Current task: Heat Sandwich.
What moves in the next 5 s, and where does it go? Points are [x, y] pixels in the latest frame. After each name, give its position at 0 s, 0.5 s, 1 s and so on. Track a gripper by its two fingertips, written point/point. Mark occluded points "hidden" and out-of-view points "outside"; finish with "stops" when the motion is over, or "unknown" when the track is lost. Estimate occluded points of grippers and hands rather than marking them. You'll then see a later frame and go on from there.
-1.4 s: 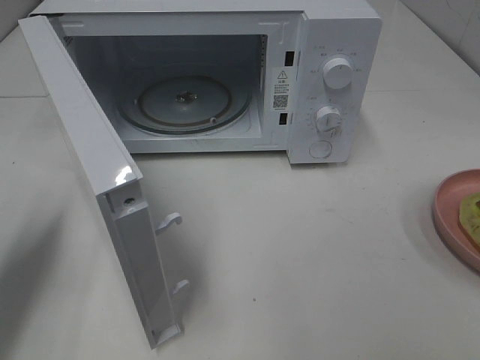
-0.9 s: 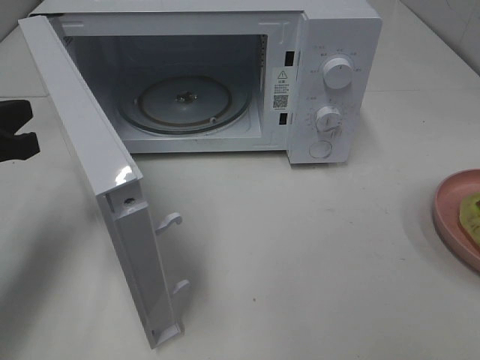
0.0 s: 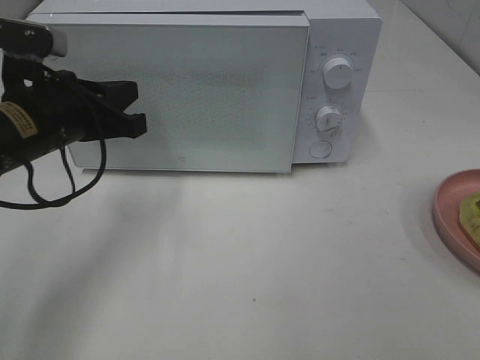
black robot gripper: [137, 90]/[145, 124] [187, 83]/[199, 113] [238, 70]/[254, 99] [264, 68]/[283, 95] [290, 66]/[312, 92] [292, 67]/[313, 93] [276, 68]/[297, 93] [263, 96]/[282, 123] [235, 133]/[250, 153] [161, 164]/[169, 193] [44, 166]/[50, 208]

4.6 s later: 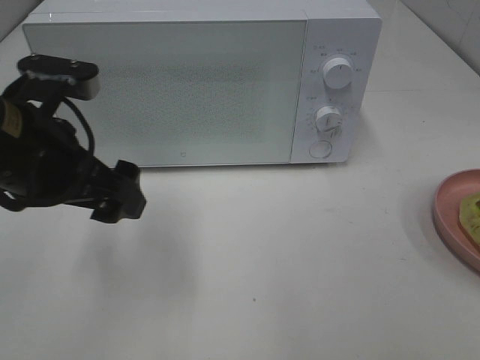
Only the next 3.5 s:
black robot gripper: [137, 172]/[143, 204] [10, 164]/[17, 210] outside outside outside outside outside outside

